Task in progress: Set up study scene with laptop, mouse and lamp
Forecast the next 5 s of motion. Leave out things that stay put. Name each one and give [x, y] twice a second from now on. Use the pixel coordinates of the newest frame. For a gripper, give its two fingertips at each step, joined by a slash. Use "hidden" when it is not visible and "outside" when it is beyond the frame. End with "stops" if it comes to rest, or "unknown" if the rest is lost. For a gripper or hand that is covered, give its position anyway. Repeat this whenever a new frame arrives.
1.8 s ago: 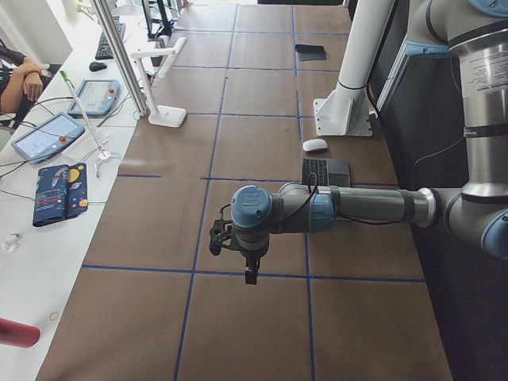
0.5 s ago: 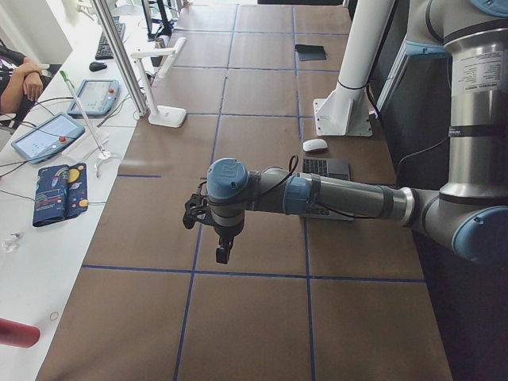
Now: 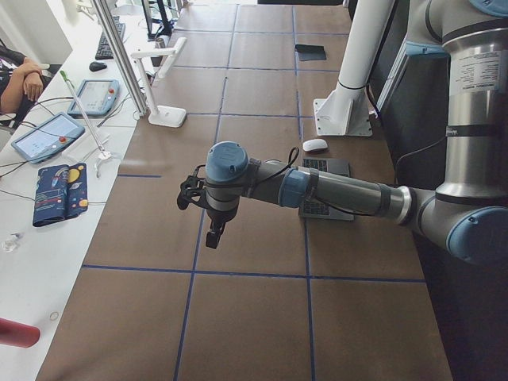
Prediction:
grey laptop: [323, 187] [323, 187] [323, 187] [323, 187] [323, 187] [323, 187] [323, 187] [323, 187] [317, 187] [309, 189] [297, 185]
robot's left gripper: [216, 244]/[226, 217] [210, 210]/[228, 191] [234, 173]/[256, 160] [263, 148]/[286, 139] [280, 139]/[302, 132] [288, 146]/[311, 140] [295, 152]/[317, 147] [298, 154]/[315, 150] [295, 156]/[304, 154] [286, 158]/[287, 158] [272, 154]/[273, 154]

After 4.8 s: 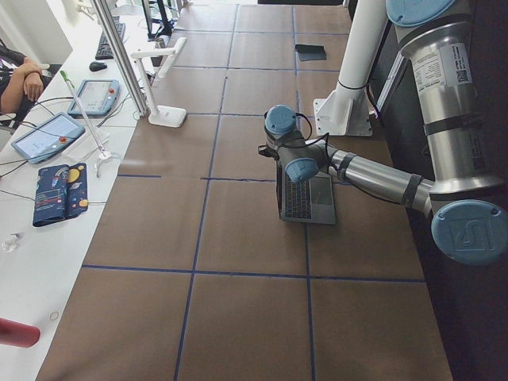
grey laptop: [304, 190] [286, 176] [268, 163] [251, 149] [237, 135] [224, 122] [219, 122] [213, 121] [209, 121] stops
robot's left gripper: [276, 158]/[277, 158] [264, 145]/[265, 145] [248, 127]/[249, 127] [227, 113]/[228, 113] [212, 100]/[213, 100] [203, 86]/[204, 87] [197, 84]/[198, 84] [194, 88]/[195, 88] [188, 91]/[190, 91] [181, 87]/[192, 90] [180, 96]/[194, 98]

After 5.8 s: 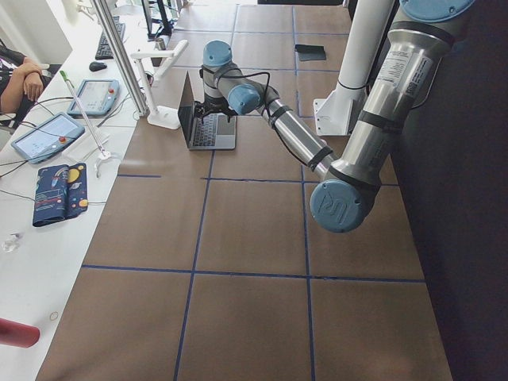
black mouse pad: [310, 52] [310, 52] [310, 52] [310, 52] [310, 52] [310, 52] [310, 52] [310, 52] [310, 52] [294, 56] [278, 60]
robot's left gripper: [204, 122]/[227, 121] [215, 150]/[237, 142] [230, 188]/[248, 172] [233, 193]/[250, 176] [234, 191]/[250, 173] stops
robot's right gripper: [268, 1]/outside [267, 1]/outside [267, 7]/[265, 1] [279, 20]/[278, 16] [291, 29]/[291, 26] [296, 40]/[296, 35] [301, 47]/[300, 43] [303, 48]/[302, 47] [302, 46]/[302, 46] [289, 47]/[289, 47] [270, 53]/[270, 53]

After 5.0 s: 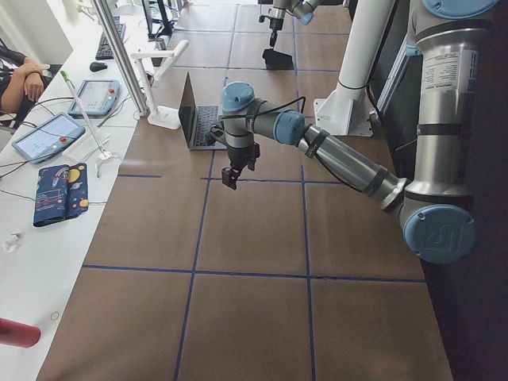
black mouse pad: [279, 60] [256, 71] [241, 76] [226, 81] [217, 85] stops
robot's left gripper: [234, 188]/[251, 171] [234, 187]/[251, 170] [235, 186]/[250, 168] [235, 186]/[250, 168] [235, 185]/[250, 168] [234, 185]/[250, 168] [235, 181]/[247, 162] [245, 167]/[253, 149] [269, 154]/[273, 138] [295, 149]/[296, 134] [307, 146]/[308, 132]
robot's right gripper: [271, 53]/[271, 53] [250, 62]/[250, 61] [229, 73]/[229, 73] [216, 75]/[216, 75] [211, 76]/[212, 76] [212, 78]/[216, 73] [220, 64]/[222, 56] [233, 45]/[231, 36] [249, 21]/[245, 13] [264, 6]/outside [267, 4]/outside

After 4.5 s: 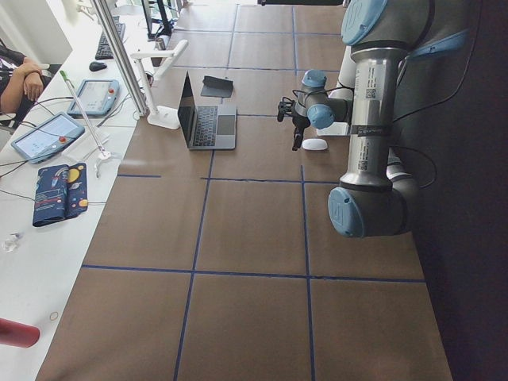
white mouse: [315, 145] [315, 145] [315, 145] [315, 144] [315, 144] [308, 135] [297, 122] [282, 108] [259, 94] [237, 80] [230, 78]
robot's left gripper: [294, 149]/[295, 134] [307, 146]/[308, 132] [307, 148]/[307, 134] [307, 150]/[307, 138] [307, 149]/[307, 140] [307, 144]/[307, 136] [297, 130]/[297, 121] [273, 111]/[273, 102] [246, 94]/[245, 86] [227, 83]/[226, 76] [222, 83]/[220, 76]

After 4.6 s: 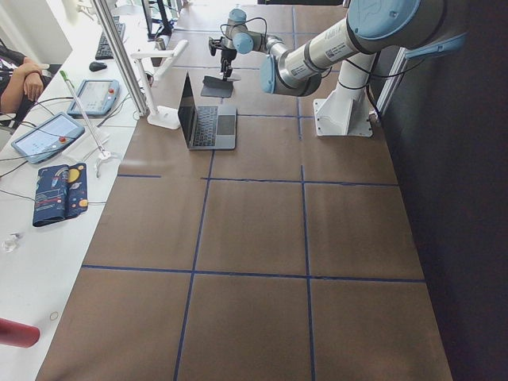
robot's left gripper: [225, 81]/[223, 74] [223, 83]/[221, 76] [226, 80]/[222, 73] [225, 79]/[220, 70] [225, 80]/[220, 68] [226, 77]/[223, 66] [230, 78]/[229, 67] [239, 95]/[241, 83] [245, 115]/[250, 103] [246, 135]/[254, 121] [241, 162]/[251, 147]

